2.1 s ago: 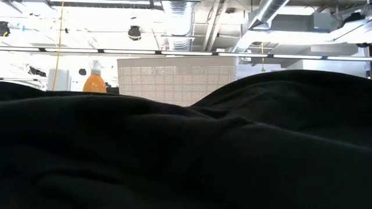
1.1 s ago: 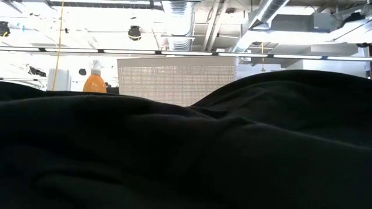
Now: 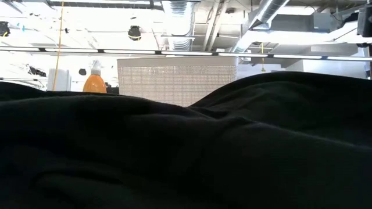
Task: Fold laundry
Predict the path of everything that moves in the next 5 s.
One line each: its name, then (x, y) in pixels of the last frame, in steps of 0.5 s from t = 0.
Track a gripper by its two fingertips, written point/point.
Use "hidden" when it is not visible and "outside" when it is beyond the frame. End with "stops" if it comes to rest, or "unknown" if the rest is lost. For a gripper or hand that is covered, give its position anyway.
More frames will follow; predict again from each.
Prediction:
dark garment: (192, 142) (192, 141) (192, 137) (185, 125) (180, 117) (180, 126) (181, 129) (181, 132) (181, 135) stops
robot's left gripper: outside outside outside outside outside (108, 0)/(108, 0) outside outside outside outside outside
robot's right gripper: outside outside outside (334, 10)/(333, 10) (264, 26)/(264, 26) (259, 45)/(259, 45) (301, 58)/(301, 58) (334, 72)/(333, 72) (352, 78)/(344, 77) (290, 42)/(289, 47) (274, 72)/(280, 76)

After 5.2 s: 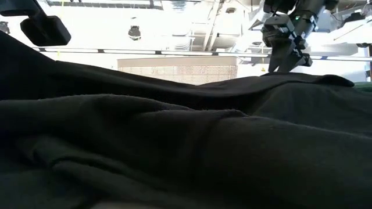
dark garment: (181, 137) (181, 137) (181, 136) (182, 138) (187, 143) (191, 146) stops
robot's left gripper: outside outside outside outside outside (33, 68)/(17, 59) (16, 109)/outside (27, 119)/(14, 121) outside outside outside
robot's right gripper: (268, 71)/(275, 78) (275, 75)/(276, 77) (282, 78)/(283, 79) (276, 63)/(285, 68) (270, 3)/(271, 18) outside/(247, 3) outside outside outside/(198, 19) (163, 73)/(175, 78) (70, 90)/(88, 93)

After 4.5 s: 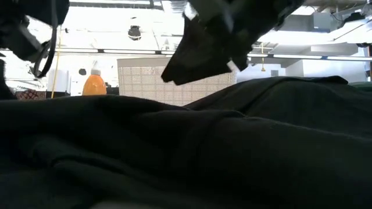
dark garment: (191, 147) (192, 147) (192, 147) (195, 148) (196, 149) (197, 149) (196, 139) (179, 112) (170, 115) stops
robot's right gripper: (163, 73)/(175, 78) (70, 90)/(88, 93) outside outside outside outside outside outside outside outside outside/(296, 11)

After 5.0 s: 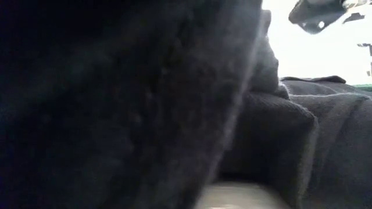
robot's right gripper: outside/(296, 11) (320, 15)/(297, 31) (293, 22)/(277, 34) (292, 23)/(276, 35) (290, 18)/(274, 32) (203, 41)/(200, 53) (134, 119)/(140, 119) (149, 135)/(155, 134) (152, 104)/(157, 105) (158, 69)/(162, 72) (167, 69)/(169, 73)

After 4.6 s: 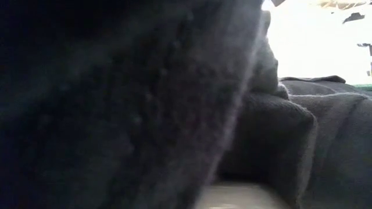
robot's right gripper: (159, 67)/(162, 71) (167, 69)/(169, 73) (167, 71)/(170, 75) (170, 71)/(172, 75) (169, 69)/(172, 74) (171, 69)/(172, 74) (171, 69)/(172, 74) (173, 71)/(174, 75) (174, 71)/(175, 76) (181, 64)/(181, 70) (190, 73)/(189, 78)

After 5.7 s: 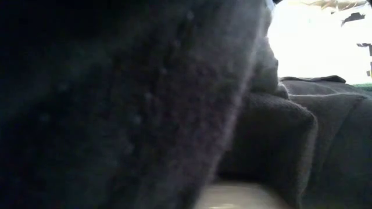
robot's right gripper: (16, 67)/(30, 71) outside outside outside outside (9, 71)/(11, 71) (66, 92)/(67, 92) (73, 104)/(74, 104) (83, 114)/(90, 112) (157, 67)/(157, 70) (163, 37)/(160, 44)

